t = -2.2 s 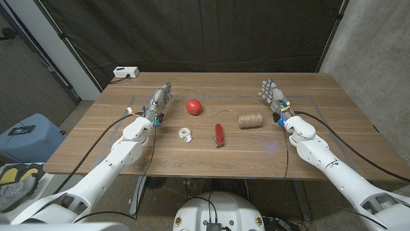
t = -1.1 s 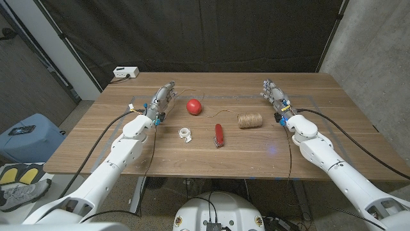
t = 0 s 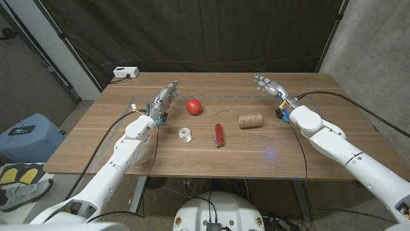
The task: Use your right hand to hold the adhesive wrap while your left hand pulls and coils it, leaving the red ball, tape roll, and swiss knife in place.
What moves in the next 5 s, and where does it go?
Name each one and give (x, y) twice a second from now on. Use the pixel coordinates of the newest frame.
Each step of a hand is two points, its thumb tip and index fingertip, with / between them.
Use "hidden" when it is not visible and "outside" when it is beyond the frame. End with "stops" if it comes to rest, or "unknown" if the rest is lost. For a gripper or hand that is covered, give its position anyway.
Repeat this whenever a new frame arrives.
left robot hand: (177, 94)/(177, 81) (178, 93)/(178, 81) (178, 93)/(178, 81) (179, 94)/(179, 82) (179, 94)/(179, 83) (180, 95)/(180, 84) (181, 96)/(181, 85) (182, 96)/(182, 85) stops
right robot hand: (258, 89)/(255, 77) (253, 86)/(250, 77) (245, 88)/(247, 79) (244, 96)/(244, 82) (245, 103)/(243, 87) (246, 110)/(241, 92) (250, 115)/(243, 96) (254, 119)/(245, 99) (256, 121)/(249, 103) (256, 123)/(250, 105) (254, 124)/(248, 107)

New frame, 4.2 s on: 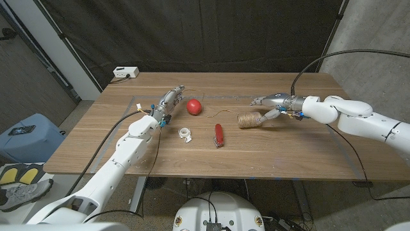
robot's right hand: (253, 115) (253, 117) (250, 119) (249, 120) (250, 122) (250, 123) (251, 124) (252, 125) (254, 123) (255, 119) (254, 117)

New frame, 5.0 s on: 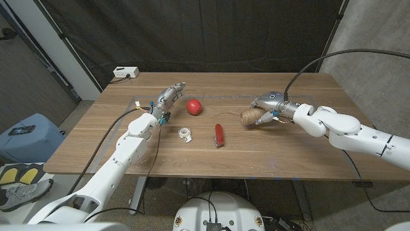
brown twine spool: (252, 116) (252, 113) (251, 111) (251, 107) (248, 102) (246, 97) (245, 91) (244, 86) (242, 82) (241, 78) (240, 76)
left robot hand: (184, 94)/(185, 83) (187, 88)/(187, 79) (189, 83)/(189, 75) (192, 79)/(191, 71) (197, 80)/(195, 70) (201, 81)/(200, 70) (208, 84)/(208, 73) (215, 88)/(215, 77) (219, 91)/(221, 81) (224, 92)/(225, 83) (227, 92)/(229, 86)
right robot hand: (256, 123)/(250, 105) (255, 121)/(250, 103) (254, 118)/(250, 100) (253, 115)/(249, 97) (251, 110)/(247, 92) (248, 105)/(245, 87) (247, 100)/(243, 81) (246, 95)/(243, 76) (244, 90)/(242, 72) (242, 87)/(240, 69) (240, 85)/(238, 66)

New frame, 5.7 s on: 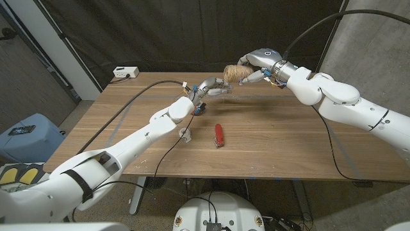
brown twine spool: (238, 73) (238, 72) (238, 70) (238, 68) (237, 65) (238, 65) (240, 64) (244, 64) stops
left robot hand: (231, 92)/(233, 87) (233, 93)/(235, 89) (234, 94)/(237, 90) (236, 94)/(239, 92) (239, 95)/(243, 94) (242, 96)/(245, 95) (245, 97)/(248, 96) (247, 97)/(251, 96) (248, 97)/(251, 96) (249, 96)/(252, 95) (251, 96)/(255, 96)
right robot hand: (240, 82)/(238, 64) (239, 80)/(238, 62) (239, 78)/(238, 60) (239, 76)/(238, 58) (237, 74)/(237, 56) (238, 74)/(238, 54) (240, 73)/(240, 53) (243, 72)/(244, 53) stops

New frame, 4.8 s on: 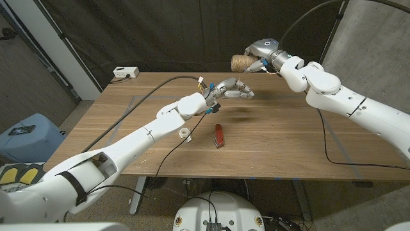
brown twine spool: (245, 64) (245, 66) (248, 67) (251, 69) (254, 72) (255, 76) (254, 79) (254, 82) (253, 84) (253, 87) (254, 89)
left robot hand: (250, 96)/(254, 95) (252, 98)/(258, 98) (254, 97)/(260, 97) (255, 95)/(261, 95) (256, 92)/(262, 92) (258, 87)/(265, 85) (259, 82)/(267, 81) (258, 79)/(266, 77) (258, 76)/(265, 74) (257, 73)/(264, 71) (256, 70)/(264, 69)
right robot hand: (244, 71)/(245, 53) (244, 73)/(245, 56) (247, 74)/(247, 58) (250, 76)/(250, 60) (254, 79)/(254, 62) (255, 82)/(255, 66) (255, 86)/(255, 69) (254, 88)/(255, 72) (253, 91)/(254, 75) (253, 93)/(254, 77) (253, 96)/(254, 79)

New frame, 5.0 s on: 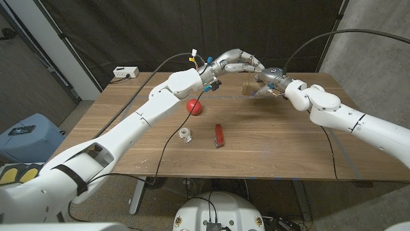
brown twine spool: (254, 89) (254, 92) (252, 94) (250, 96) (247, 97) (246, 98) (247, 98) (249, 98) (251, 97) stops
left robot hand: (256, 70)/(264, 69) (254, 65)/(263, 64) (252, 60)/(260, 58) (252, 58)/(259, 56) (251, 56)/(258, 54) (249, 55)/(257, 53) (248, 54)/(255, 53) (246, 54)/(253, 53) (245, 54)/(251, 53) stops
right robot hand: (253, 96)/(254, 79) (253, 98)/(254, 81) (252, 101)/(252, 85) (249, 103)/(250, 86) (247, 105)/(247, 87) (246, 105)/(246, 87) (248, 106)/(247, 87) (250, 105)/(249, 87) (253, 105)/(251, 86) (256, 104)/(254, 85) (256, 103)/(254, 84)

